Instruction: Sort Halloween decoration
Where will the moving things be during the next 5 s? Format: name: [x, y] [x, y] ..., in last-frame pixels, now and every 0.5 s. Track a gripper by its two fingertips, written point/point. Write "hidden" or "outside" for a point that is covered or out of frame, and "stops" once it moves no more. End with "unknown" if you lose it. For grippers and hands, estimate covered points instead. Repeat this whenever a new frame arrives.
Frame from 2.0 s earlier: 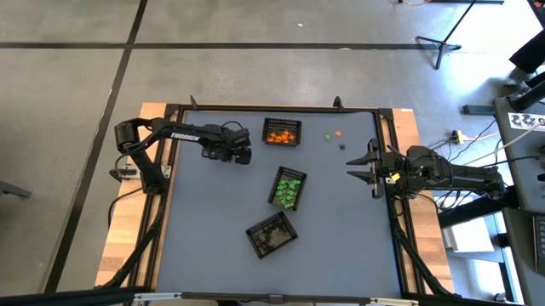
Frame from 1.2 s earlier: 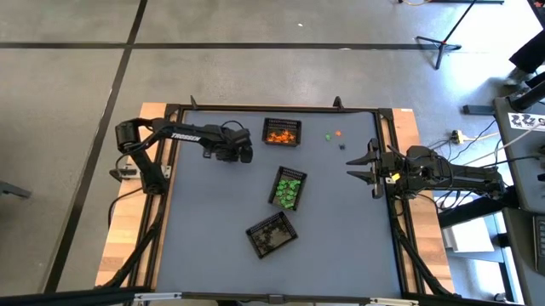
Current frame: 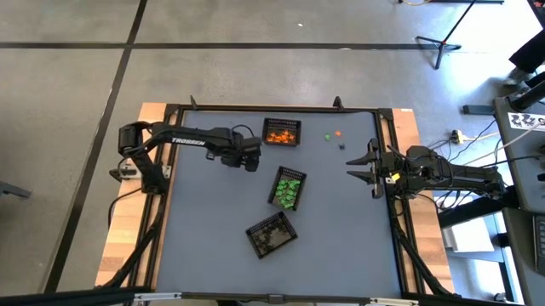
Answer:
orange pumpkin decoration: hidden [213, 139] [213, 139] [213, 139] [213, 139] [213, 139] hidden hidden [211, 140] [206, 146] [202, 150]
robot's left gripper: [235, 162]/[235, 162] [251, 185]/[251, 185] [272, 225]/[272, 225] [274, 231]/[275, 232] [258, 207]/[270, 213] [231, 167]/[251, 169] [213, 151]/[231, 149] [207, 140]/[223, 136] [207, 140]/[220, 137] [213, 139]/[214, 139] [213, 146]/[213, 146]

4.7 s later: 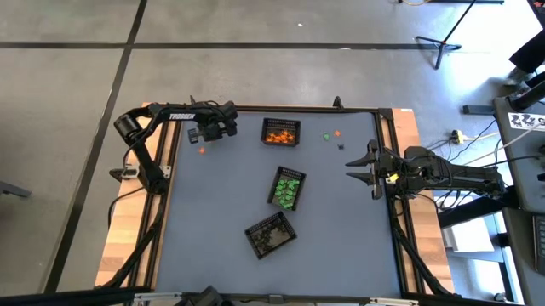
orange pumpkin decoration: [202, 150] [202, 150] hidden hidden hidden hidden hidden hidden hidden hidden [278, 136]
robot's left gripper: [213, 140]/[214, 140] [207, 148]/[210, 148] [200, 151]/[208, 151] [202, 153]/[207, 152] [207, 153]/[207, 153] [212, 153]/[212, 153] [239, 139]/[239, 139] [279, 123]/[279, 123] [282, 124]/[285, 125] [272, 128]/[279, 130] [272, 139]/[276, 144]

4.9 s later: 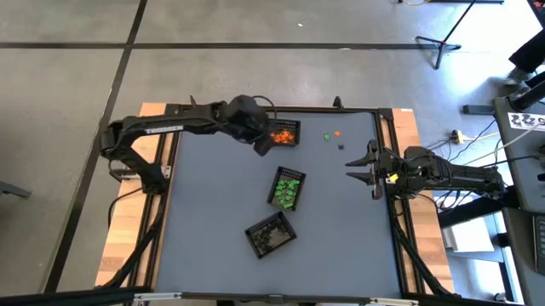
robot's left gripper: [273, 138]/[278, 143] [264, 138]/[268, 145] [259, 156]/[263, 164] [261, 162]/[265, 171] [261, 161]/[265, 170] [242, 153]/[242, 166] [227, 154]/[227, 164] [222, 148]/[221, 158] [209, 148]/[209, 158] [213, 153]/[214, 163] [215, 157]/[216, 167]
robot's right gripper: [346, 174]/[346, 166] [346, 174]/[346, 166] [347, 173]/[346, 165] [347, 171]/[347, 163] [344, 163]/[345, 155] [342, 163]/[343, 156] [342, 160]/[344, 152] [340, 160]/[342, 153] [338, 160]/[340, 152] [338, 159]/[340, 152] [336, 150]/[339, 143]

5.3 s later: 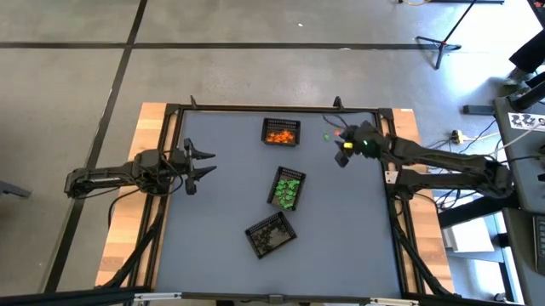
black spider decoration: hidden hidden hidden hidden hidden hidden hidden [318, 171] [293, 206] hidden [266, 231]
robot's right gripper: [336, 142]/[340, 137] [342, 147]/[346, 144] [339, 150]/[342, 148] [338, 145]/[338, 145] [330, 151]/[331, 150] [341, 161]/[346, 156] [341, 162]/[343, 160] [327, 167]/[327, 167] [295, 205]/[295, 205] [274, 236]/[272, 231] [282, 195]/[282, 187]

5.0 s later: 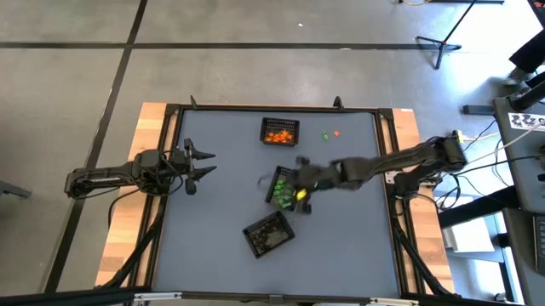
orange pumpkin decoration: [336, 133] hidden hidden hidden [310, 131] [300, 128] [286, 132] stops
robot's right gripper: [282, 195]/[282, 187] [333, 133]/[339, 128] [335, 134]/[340, 131] [335, 136]/[337, 134] [332, 133]/[332, 133] [300, 132]/[300, 132] [288, 126]/[290, 123] [297, 123]/[303, 116] [325, 130]/[334, 126] [324, 136]/[333, 133] [322, 140]/[326, 139]

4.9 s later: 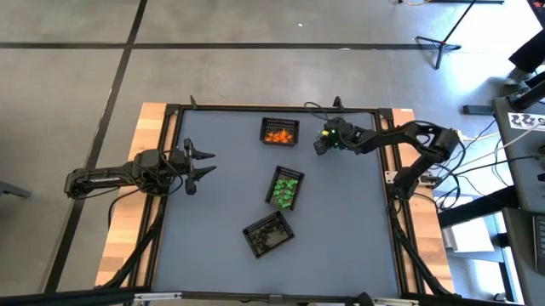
green skull decoration: hidden hidden hidden hidden hidden [286, 167] [286, 179] [287, 184] stops
robot's right gripper: [322, 141]/[328, 138] [321, 136]/[323, 135] [315, 137]/[324, 132] [316, 136]/[319, 134] [313, 138]/[313, 137] [285, 168]/[285, 168] [285, 179]/[285, 175] [296, 170]/[296, 160] [335, 134]/[335, 133] [350, 141]/[350, 141] [349, 142]/[349, 142]

